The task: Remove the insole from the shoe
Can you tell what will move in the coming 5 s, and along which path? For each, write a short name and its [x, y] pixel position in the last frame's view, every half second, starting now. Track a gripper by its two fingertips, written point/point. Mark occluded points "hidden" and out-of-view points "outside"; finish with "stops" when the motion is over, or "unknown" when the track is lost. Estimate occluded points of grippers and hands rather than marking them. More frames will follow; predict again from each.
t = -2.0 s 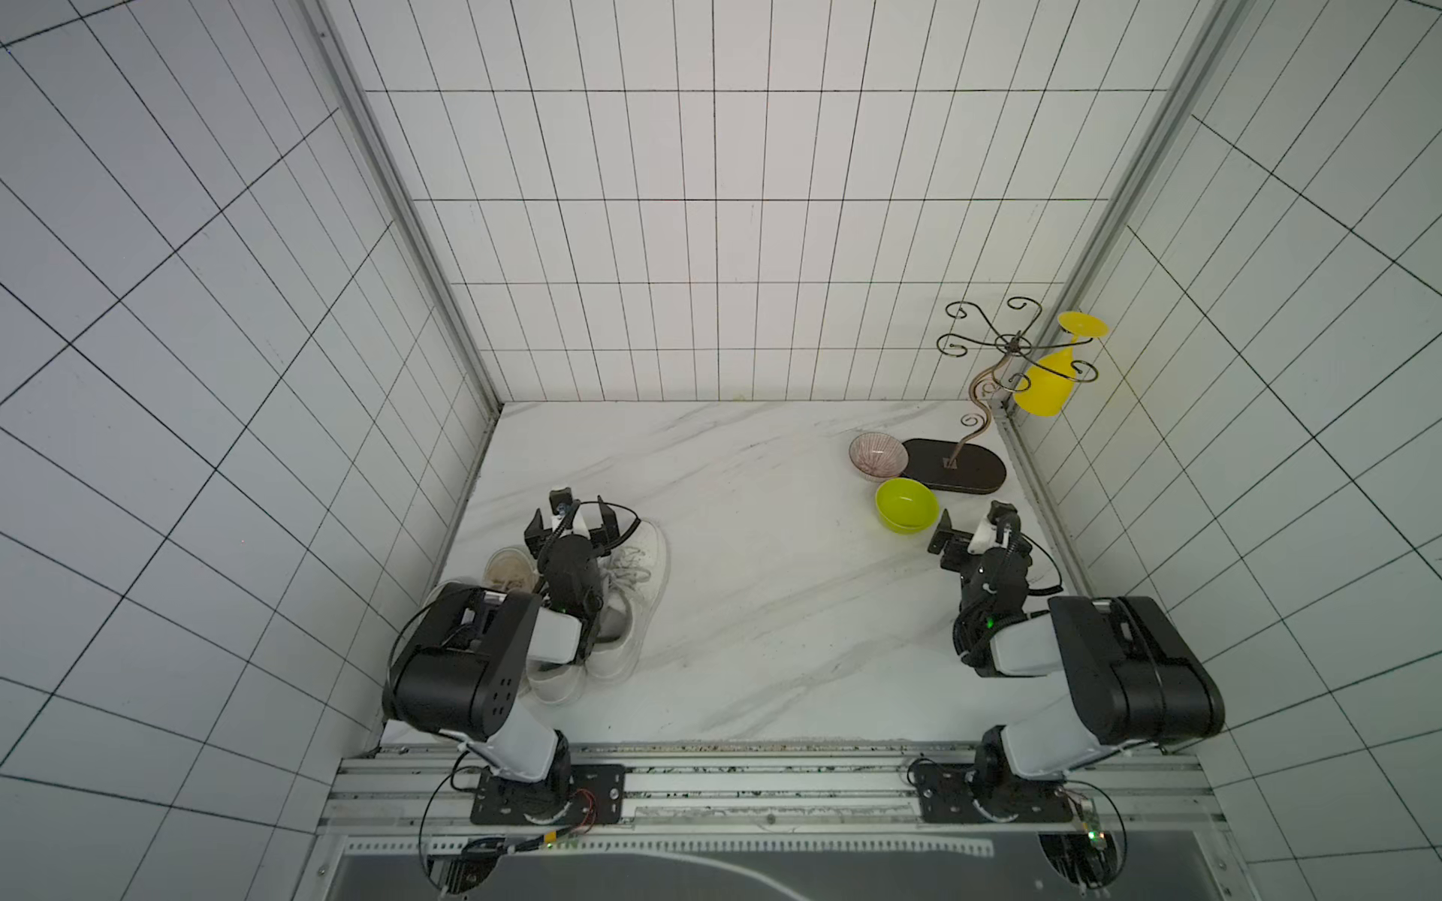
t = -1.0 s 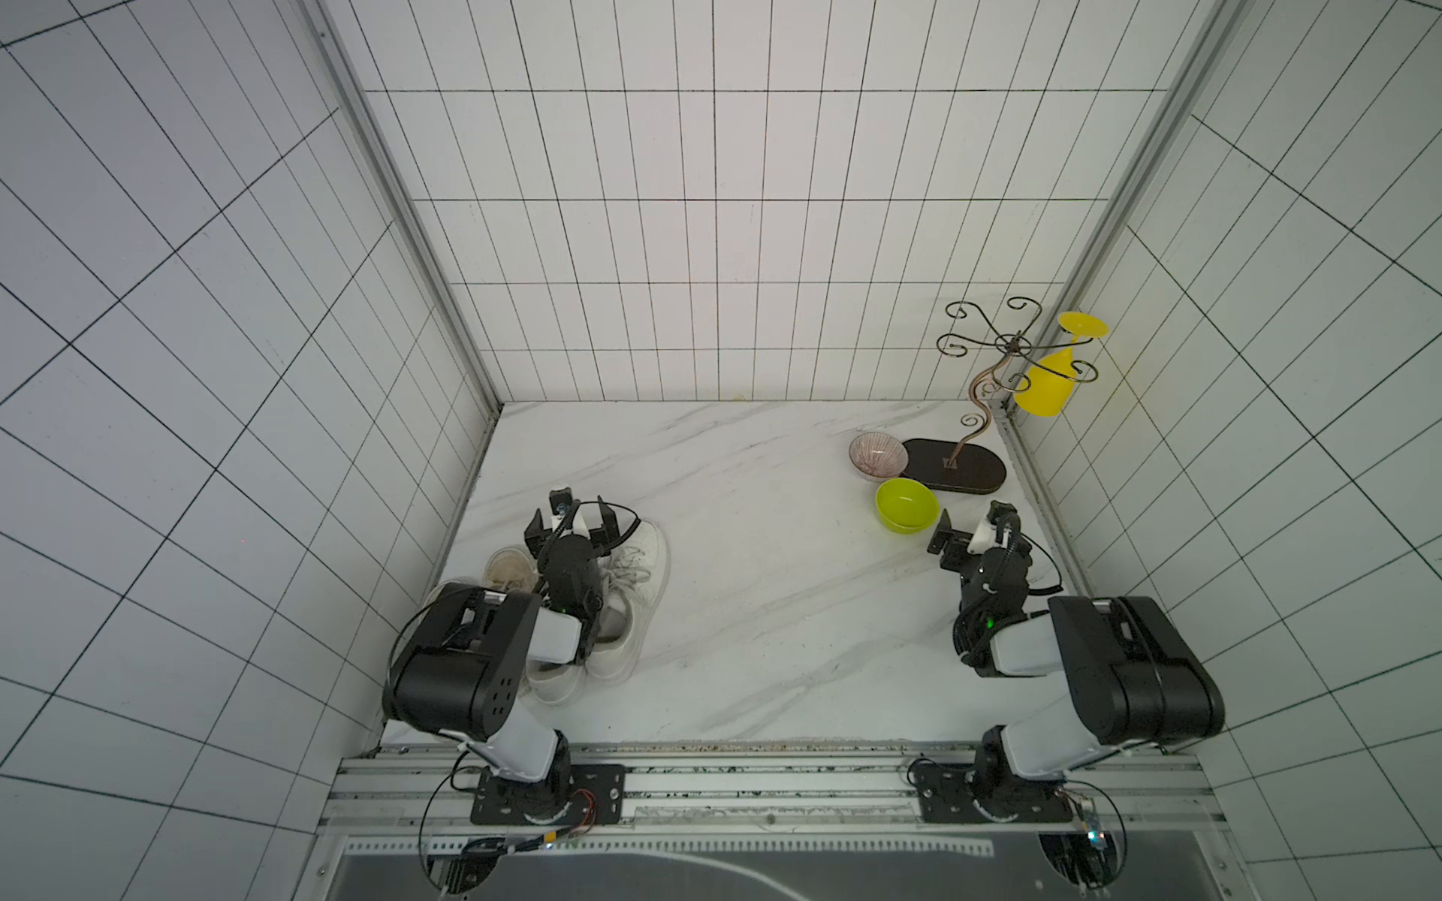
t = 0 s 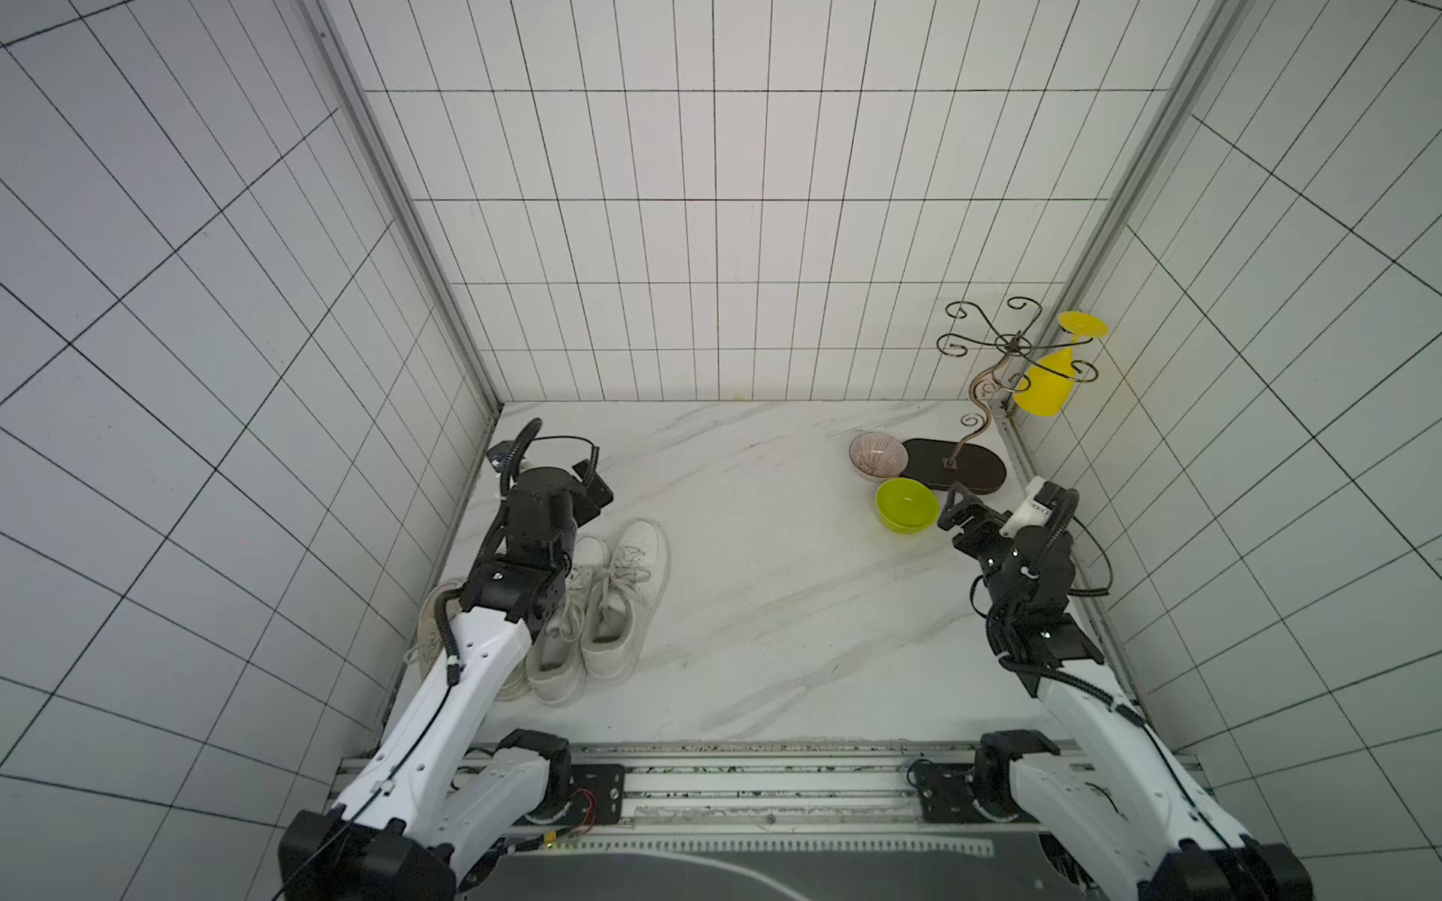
white sneaker: [626, 597] [626, 597] [645, 581] [669, 561] [696, 542] [730, 524] [740, 520] [745, 520] [751, 521] stops
robot's left gripper: [535, 495]/[586, 463] [588, 586]/[650, 573] [616, 621]/[666, 616] [648, 593]/[682, 593] [726, 536]/[758, 538] [763, 533]/[801, 542] [684, 563]/[718, 560] [708, 541]/[734, 536] [701, 530]/[727, 526] [719, 533]/[742, 533] [741, 531]/[752, 532]
robot's right gripper: [955, 484]/[1003, 511] [888, 549]/[937, 564] [871, 565]/[921, 576] [876, 562]/[927, 573] [875, 564]/[926, 576] [870, 565]/[921, 576] [826, 534]/[873, 537] [779, 541]/[825, 537] [760, 552]/[806, 543] [780, 510]/[825, 504] [771, 519]/[799, 516]

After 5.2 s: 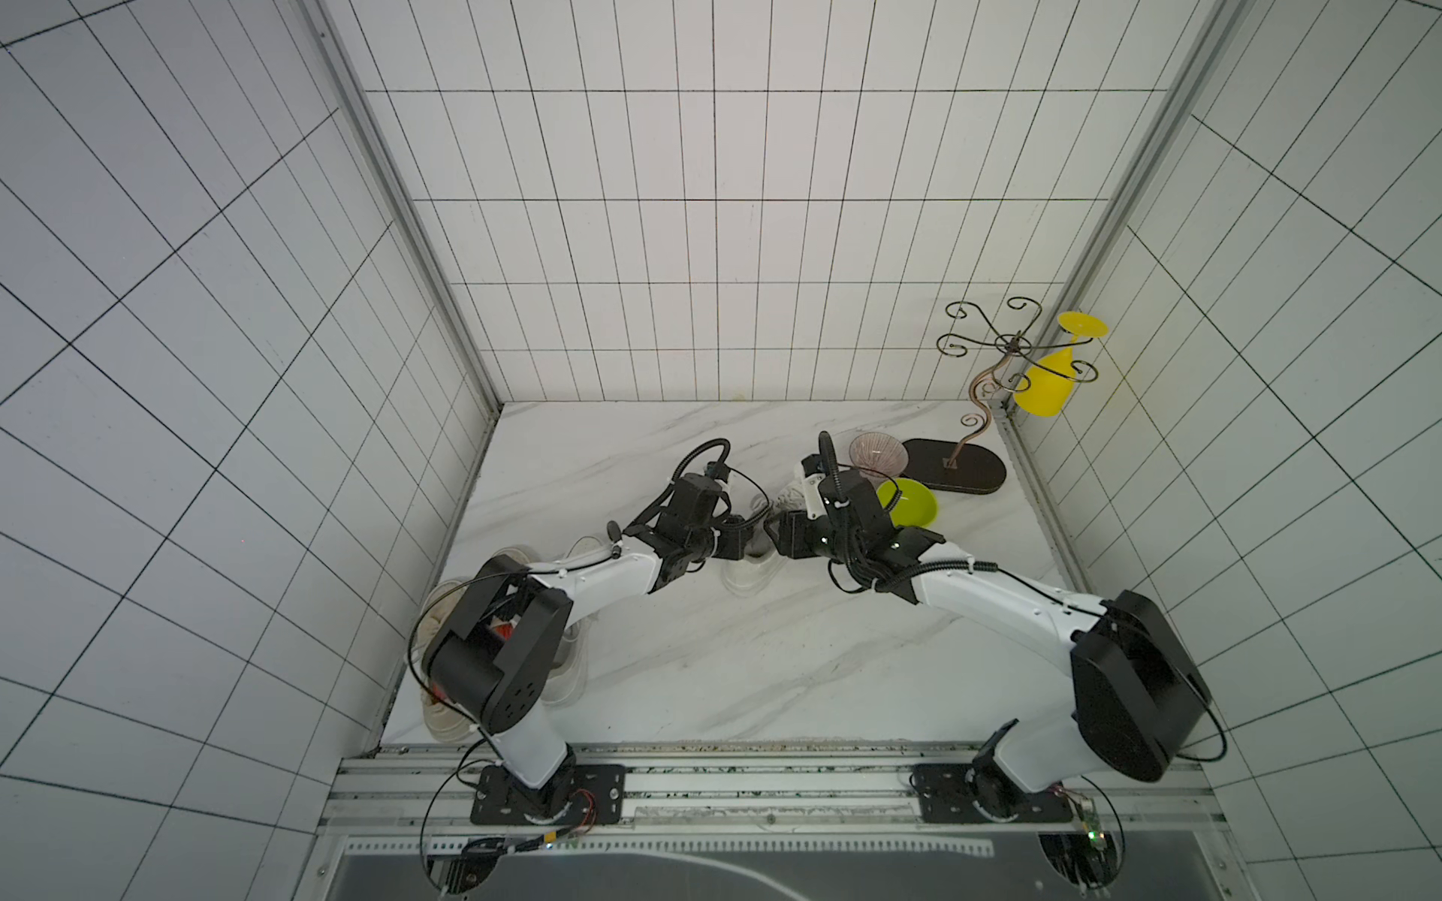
robot's right gripper: [764, 524]/[790, 522] [763, 525]/[776, 527] [762, 522]/[773, 524] [760, 516]/[765, 516] [761, 503]/[762, 503] [763, 502]/[765, 502] [774, 500]/[775, 500] [826, 479]/[828, 479] [866, 469]/[868, 469] [885, 460]/[887, 461] [864, 489]/[869, 490]

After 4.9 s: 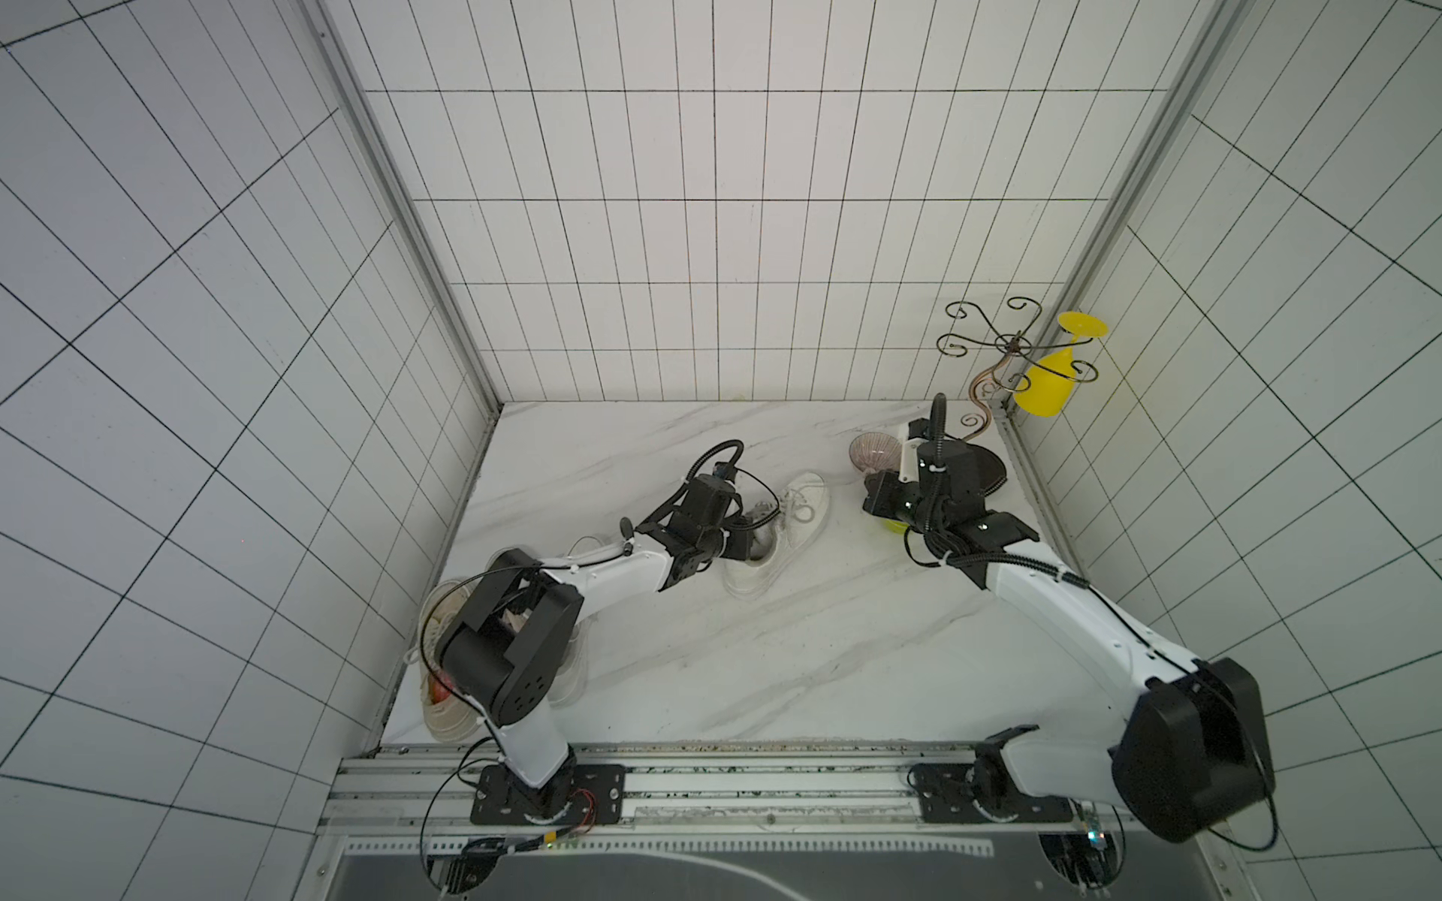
robot's right gripper: [868, 478]/[869, 478] [842, 493]/[872, 498] [790, 515]/[809, 515] [781, 526]/[795, 525] [784, 528]/[788, 527] [789, 521]/[791, 521] [825, 496]/[827, 496] [811, 512]/[828, 513] [800, 532]/[820, 531] stops

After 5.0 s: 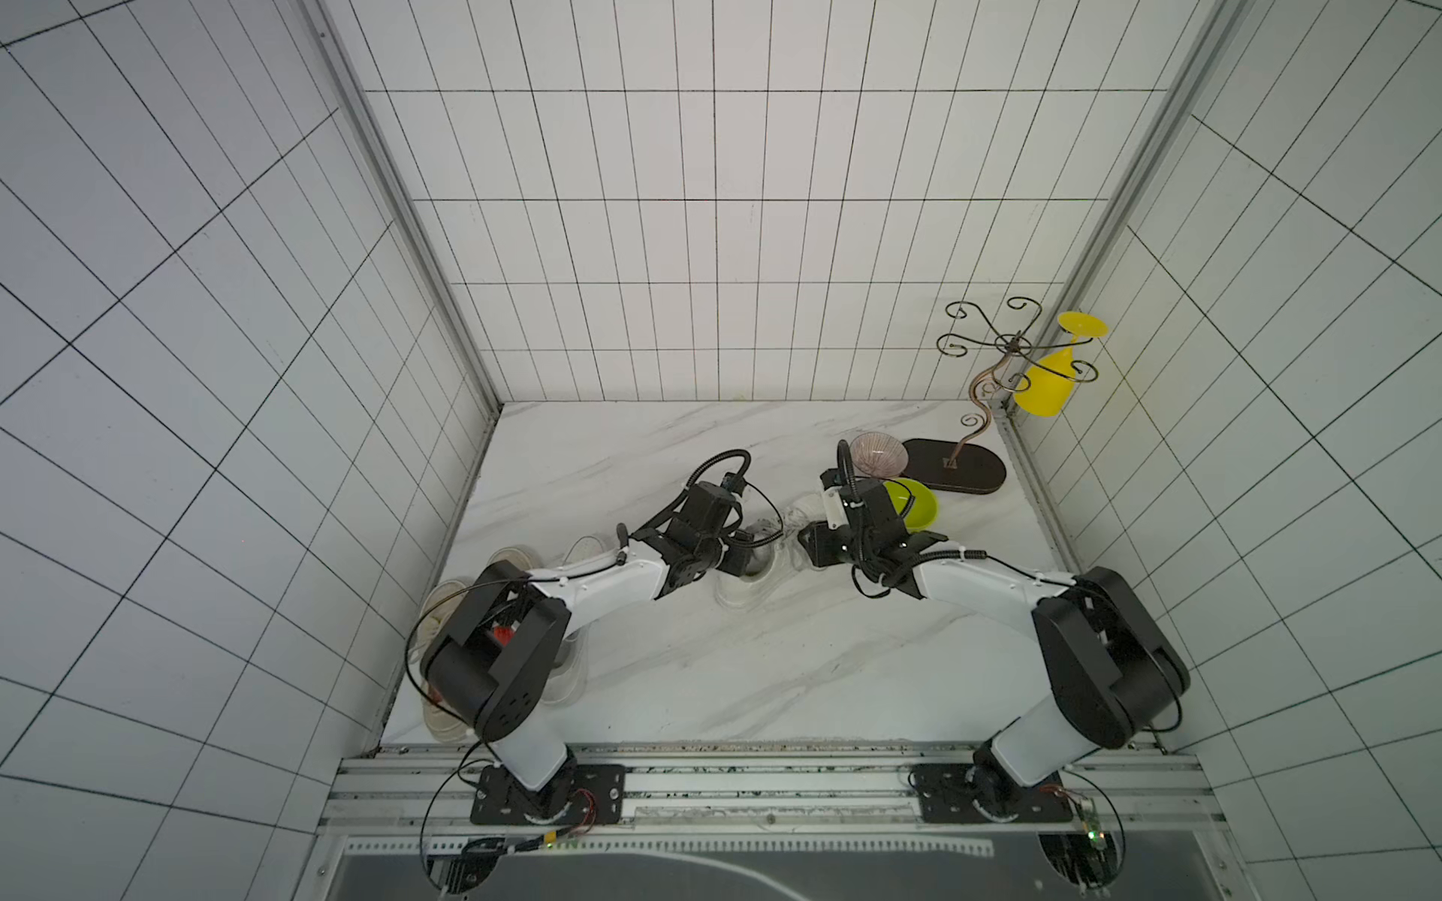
robot's right gripper: [797, 537]/[811, 535] [801, 538]/[804, 537] [804, 524]/[806, 524] [783, 560]/[785, 559] [784, 560]/[796, 557] [801, 550]/[812, 548] [800, 553]/[809, 551] [803, 550]/[807, 549] [813, 537]/[814, 536] [830, 532]/[832, 532] [802, 559]/[816, 556]

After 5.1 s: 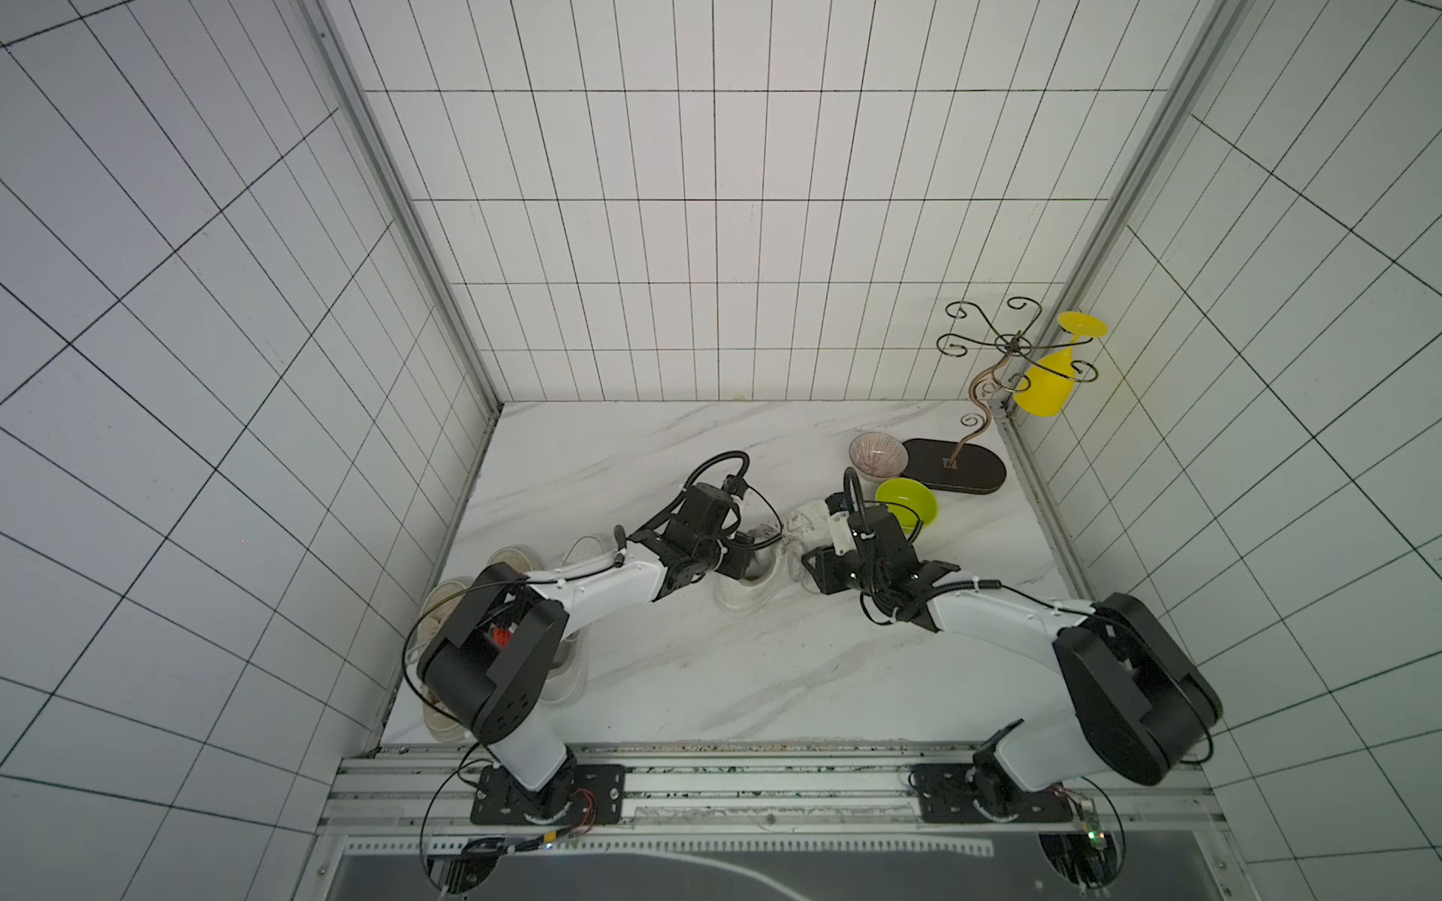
robot's right gripper: [801, 560]/[816, 557] [805, 556]/[816, 553] [808, 550]/[813, 549] [807, 547]/[815, 545] [811, 540]/[813, 540] [830, 505]/[832, 505] [875, 490]/[877, 491] [947, 497]/[949, 498] [875, 536]/[909, 545] [805, 542]/[834, 543] [794, 544]/[815, 544]

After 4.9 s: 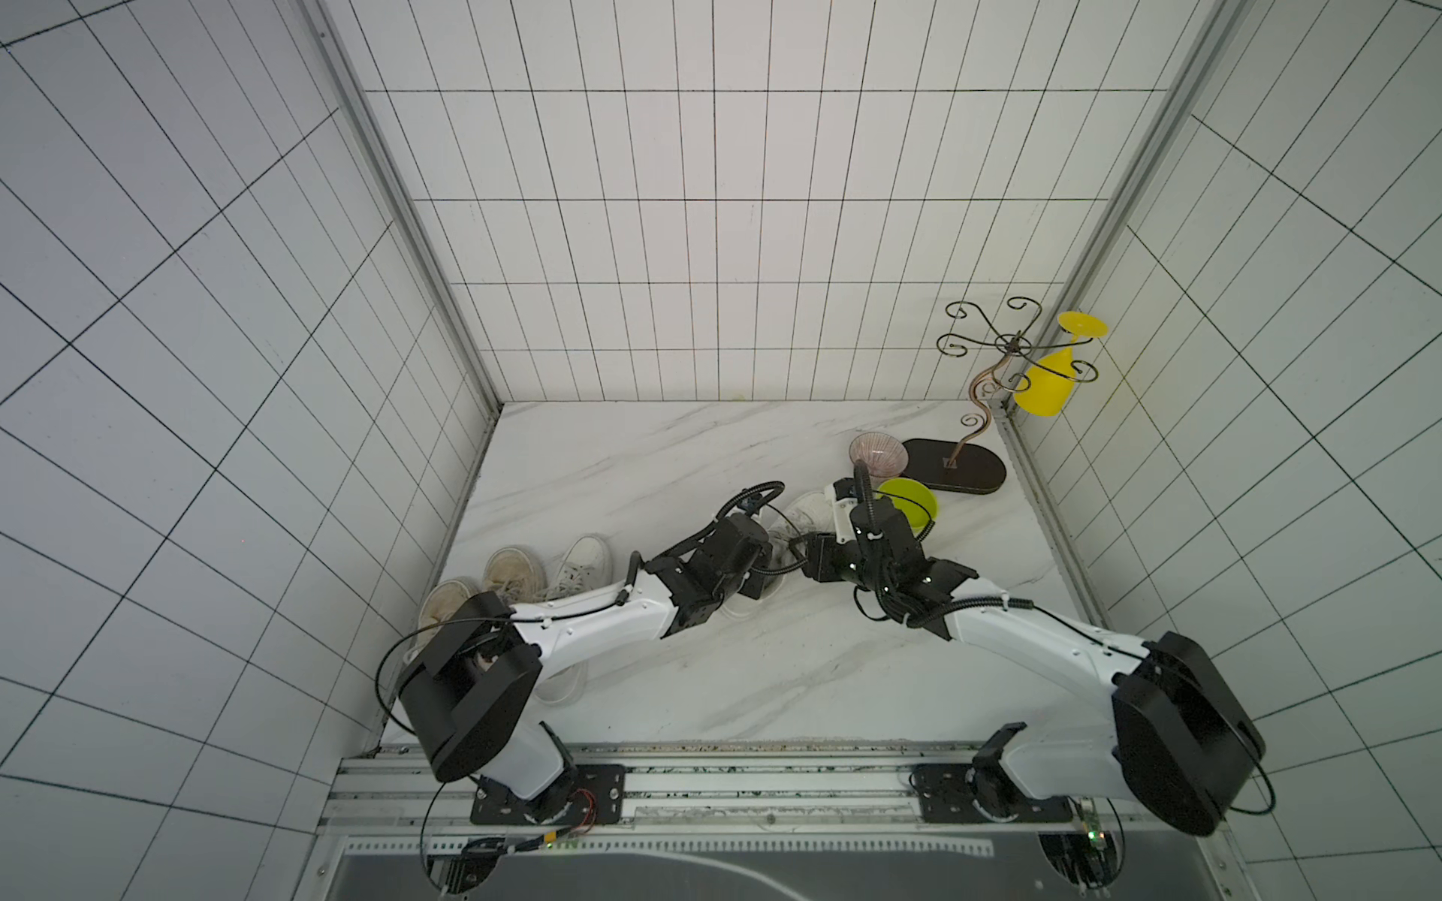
white sneaker: [775, 547] [773, 547] [773, 547] [771, 547] [771, 547] [777, 543] [782, 545] [786, 545] [797, 547] [805, 554] [807, 556]
robot's left gripper: [752, 550]/[754, 551] [750, 552]/[753, 553] [744, 558]/[747, 559] [743, 555]/[746, 556] [741, 556]/[743, 557] [748, 553]/[750, 554] [753, 553]/[755, 554] [756, 559]/[758, 560] [771, 548]/[774, 549] [782, 569]/[784, 570] [777, 567]/[779, 569]
robot's right gripper: [791, 543]/[815, 543] [798, 553]/[817, 553] [799, 546]/[827, 549] [790, 548]/[821, 551] [789, 561]/[823, 565] [819, 526]/[861, 534] [803, 526]/[843, 531] [804, 521]/[842, 526] [814, 496]/[848, 502] [818, 503]/[855, 511] [843, 514]/[889, 523]

